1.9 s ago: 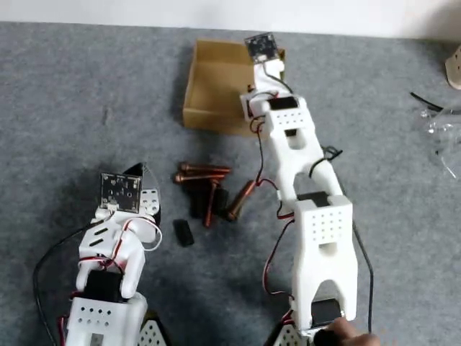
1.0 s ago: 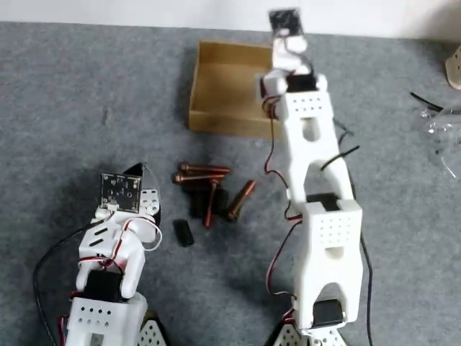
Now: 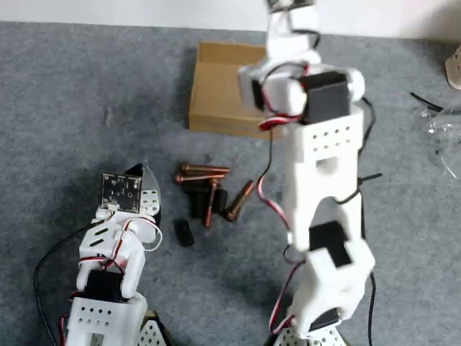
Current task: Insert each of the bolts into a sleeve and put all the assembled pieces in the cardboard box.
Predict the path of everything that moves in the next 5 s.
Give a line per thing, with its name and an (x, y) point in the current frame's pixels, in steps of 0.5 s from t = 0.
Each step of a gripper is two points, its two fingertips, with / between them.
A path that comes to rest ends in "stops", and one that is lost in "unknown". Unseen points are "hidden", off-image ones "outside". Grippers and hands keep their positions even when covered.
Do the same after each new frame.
copper bolt: (240, 201) (239, 201) (239, 201) (238, 201) (238, 201) (236, 199) (232, 197) stops
left gripper: (142, 163)/(146, 163) (133, 163)/(138, 163) (125, 163)/(129, 163) stops
right gripper: (269, 74)/(290, 71) (243, 123)/(262, 119) (216, 173)/(235, 168) (210, 183)/(230, 180) (214, 195)/(233, 194) (213, 196)/(231, 195) (212, 186)/(230, 184) (209, 180)/(227, 178) (210, 189)/(227, 186) (211, 197)/(228, 194) (211, 197)/(228, 194)

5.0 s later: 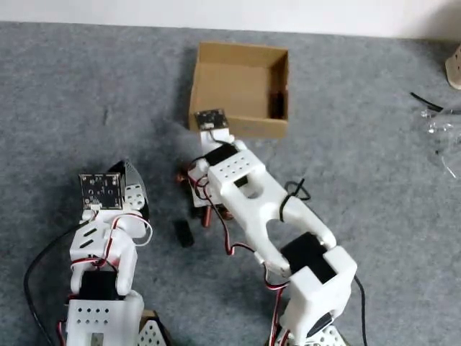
right gripper: (211, 197)/(228, 194) (214, 196)/(230, 194) (216, 195)/(233, 193) (215, 195)/(231, 193) (215, 197)/(231, 195) (215, 201)/(230, 199) (215, 201)/(229, 198) (215, 200)/(228, 197) (224, 185)/(237, 182) (235, 196)/(250, 189) (245, 213)/(263, 203)

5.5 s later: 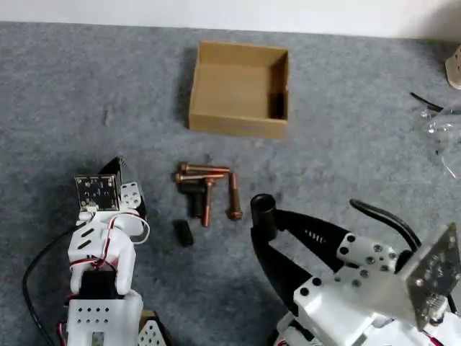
black sleeve: (264, 217) (268, 224) (271, 229) (271, 230) (268, 219) (286, 192) (296, 185) (290, 193) (286, 195) stops
left gripper: (117, 157)/(122, 157) (117, 157)/(122, 157) (117, 157)/(122, 157) (117, 157)/(122, 157) (117, 157)/(122, 157) (117, 157)/(122, 157) (123, 163)/(127, 163) (135, 172)/(139, 172) (150, 172)/(155, 170) (166, 165)/(174, 161) (177, 164)/(189, 155)
right gripper: (256, 231)/(276, 217) (259, 237)/(279, 224) (262, 243)/(282, 229) (262, 244)/(282, 230) (259, 231)/(278, 219) (276, 202)/(294, 195) (286, 193)/(304, 190) (281, 200)/(298, 197) (277, 202)/(294, 200) stops

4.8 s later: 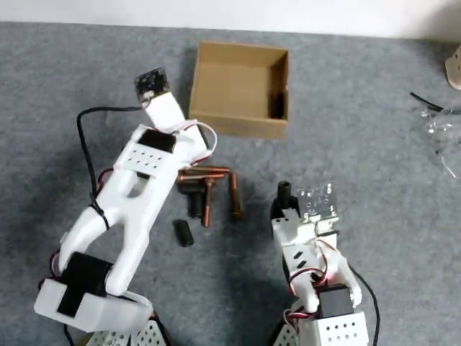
copper bolt: (199, 177) (199, 177) (199, 177) (199, 177) (199, 177) (199, 177) (199, 177) (199, 177) (199, 178) (199, 179) (190, 181)
copper bolt: (208, 202) (208, 202) (208, 202) (208, 202) (208, 202) (208, 202) (208, 202) (208, 202) (208, 202) (208, 203) (208, 214)
left gripper: (175, 163)/(187, 154) (179, 166)/(192, 156) (182, 170)/(195, 159) (185, 171)/(198, 159) (187, 170)/(199, 159) (187, 169)/(198, 158) (187, 168)/(197, 157) (186, 169)/(197, 157) (184, 170)/(195, 156) (183, 173)/(194, 157) (184, 168)/(191, 160)

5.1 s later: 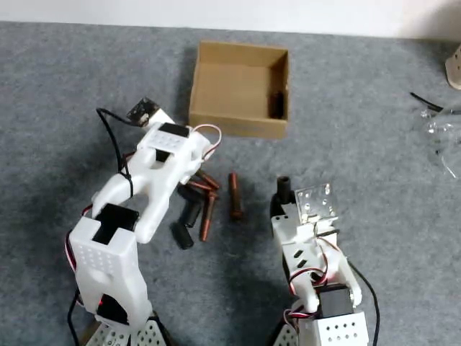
black sleeve: (284, 190) (284, 190) (284, 190) (284, 190) (284, 190) (269, 194) (237, 204) (201, 218) (199, 219) (199, 219) (202, 216)
copper bolt: (199, 172) (195, 161) (178, 178) (163, 183) (160, 181) (159, 176) (161, 173) (165, 171) (166, 178) (174, 182) (174, 188)
left gripper: (184, 167)/(191, 161) (182, 153)/(190, 147) (169, 166)/(177, 162) (156, 173)/(167, 169) (152, 170)/(164, 166) (151, 165)/(163, 161) (151, 163)/(163, 157) (152, 161)/(163, 154) (153, 167)/(163, 161) (162, 171)/(172, 165) (161, 176)/(171, 169)
right gripper: (275, 197)/(292, 195) (275, 197)/(292, 195) (275, 197)/(292, 195) (275, 197)/(292, 195) (275, 197)/(292, 195) (261, 201)/(277, 197) (231, 212)/(245, 204) (197, 225)/(208, 215) (195, 227)/(206, 216) (195, 227)/(206, 216) (199, 224)/(210, 213)

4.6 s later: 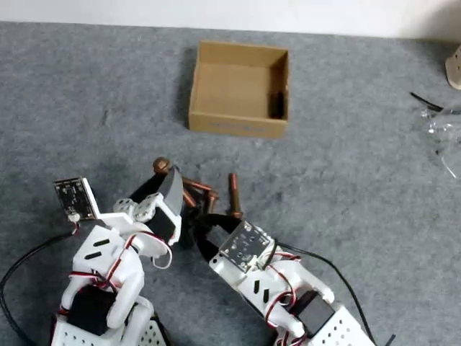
black sleeve: (199, 219) (202, 216) (202, 216) (202, 216) (203, 216) (204, 216) (204, 216) (205, 215) (206, 214) (216, 207) (227, 197)
copper bolt: (176, 183) (174, 188) (182, 189) (187, 192) (189, 194) (191, 195) (193, 197) (195, 199) (198, 201) (210, 197) (226, 192)
left gripper: (164, 172)/(174, 166) (161, 176)/(171, 169) (171, 179)/(181, 172) (178, 182)/(188, 176) (180, 184)/(191, 178) (183, 186)/(194, 181) (185, 188)/(196, 183) (181, 189)/(205, 183) (175, 189)/(216, 182) (165, 181)/(195, 176) (153, 170)/(167, 169)
right gripper: (195, 227)/(206, 216) (199, 224)/(210, 213) (199, 224)/(210, 213) (199, 224)/(210, 213) (199, 224)/(210, 213) (200, 224)/(210, 213) (200, 223)/(211, 213) (201, 223)/(212, 212) (202, 222)/(213, 211) (210, 213)/(222, 203) (221, 203)/(234, 192)

